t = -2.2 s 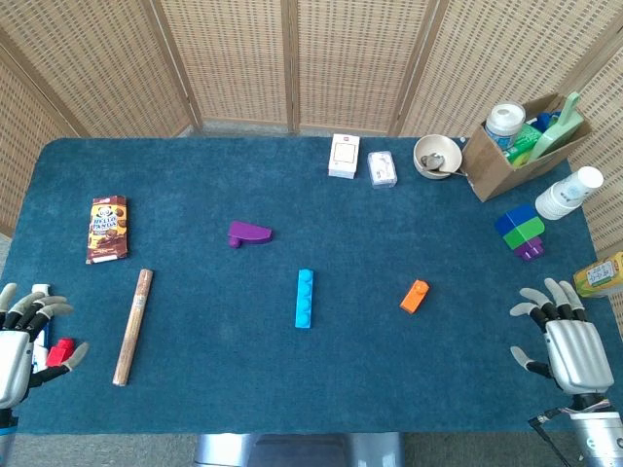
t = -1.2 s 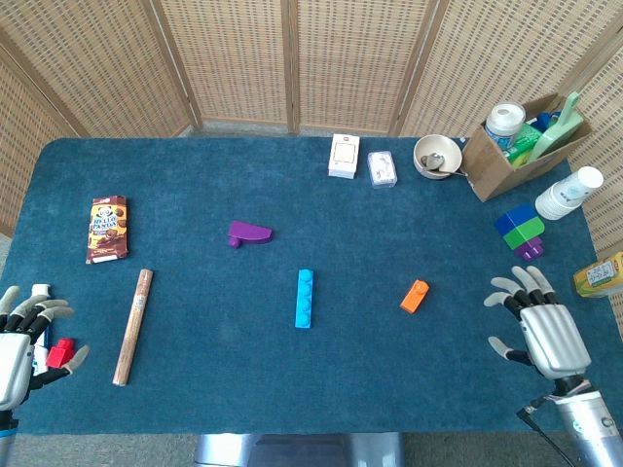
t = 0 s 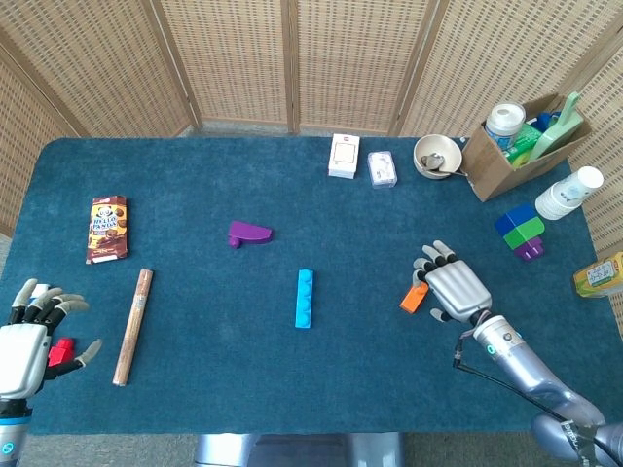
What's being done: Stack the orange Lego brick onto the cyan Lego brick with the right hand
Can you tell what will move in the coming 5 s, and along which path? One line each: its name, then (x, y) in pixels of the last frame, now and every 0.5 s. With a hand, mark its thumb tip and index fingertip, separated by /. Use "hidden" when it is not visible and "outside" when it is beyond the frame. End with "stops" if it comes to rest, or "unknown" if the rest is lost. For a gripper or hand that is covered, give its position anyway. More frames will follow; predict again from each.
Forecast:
orange Lego brick: (415, 296) (415, 296) (415, 296) (415, 296) (414, 296) (413, 295) (405, 295) (379, 298) (347, 303) (320, 306) (310, 308)
left robot hand: (100, 341)/(88, 306) (97, 343)/(85, 308) (92, 344)/(80, 309) (90, 344)/(76, 310) (87, 345)/(73, 311) stops
right robot hand: (432, 311)/(416, 284) (430, 311)/(413, 287) (421, 307)/(403, 285) (421, 307)/(403, 286) (422, 306)/(404, 287) (419, 304)/(405, 289) (411, 305)/(399, 290) (385, 307)/(371, 292) (354, 310)/(338, 297) (328, 312)/(309, 300) (318, 314)/(299, 303)

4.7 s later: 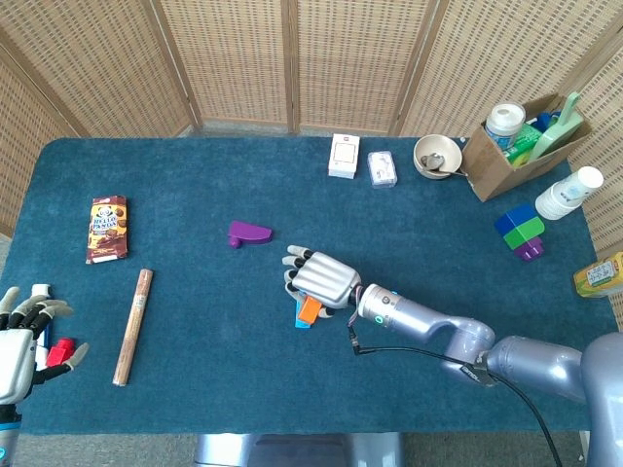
right robot hand: (319, 312)/(300, 300) (317, 316)/(298, 305) (318, 315)/(299, 306) (317, 316)/(298, 306) (316, 318)/(296, 308) (315, 318)/(295, 310) (314, 319)/(295, 311) (314, 319)/(295, 312) (314, 321)/(295, 313) (317, 314)/(266, 289) (313, 311)/(270, 273)

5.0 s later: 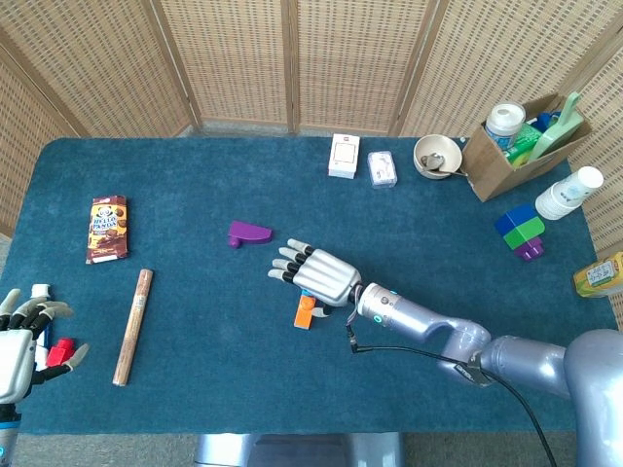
left robot hand: (87, 346)/(72, 312) (84, 347)/(69, 313) (79, 350)/(64, 316) (74, 352)/(59, 320) (72, 353)/(57, 320) (74, 352)/(58, 320) (73, 353)/(58, 320) (73, 353)/(57, 320) (73, 352)/(58, 320) (76, 351)/(60, 319) (79, 351)/(64, 318)
right robot hand: (313, 311)/(270, 273) (292, 335)/(263, 274) (282, 345)/(254, 283) (279, 346)/(249, 288) (275, 344)/(247, 287) (274, 344)/(247, 287) (271, 347)/(244, 291) (270, 349)/(242, 293) (270, 348)/(242, 292) (278, 336)/(251, 278) (313, 300)/(292, 237)

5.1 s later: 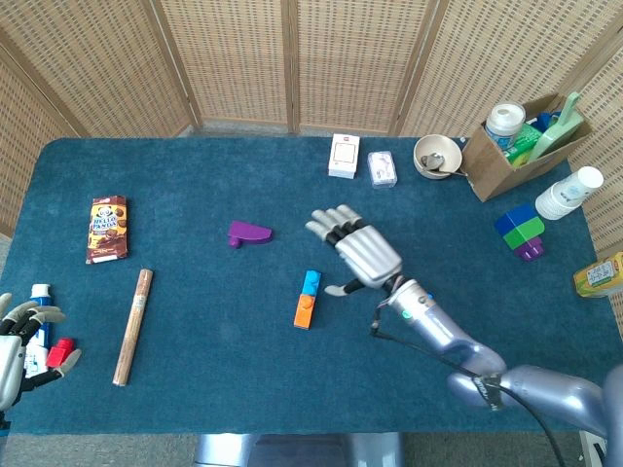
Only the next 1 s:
right robot hand: (326, 290)/(307, 225) (410, 264)/(406, 196) (489, 291)/(496, 232)

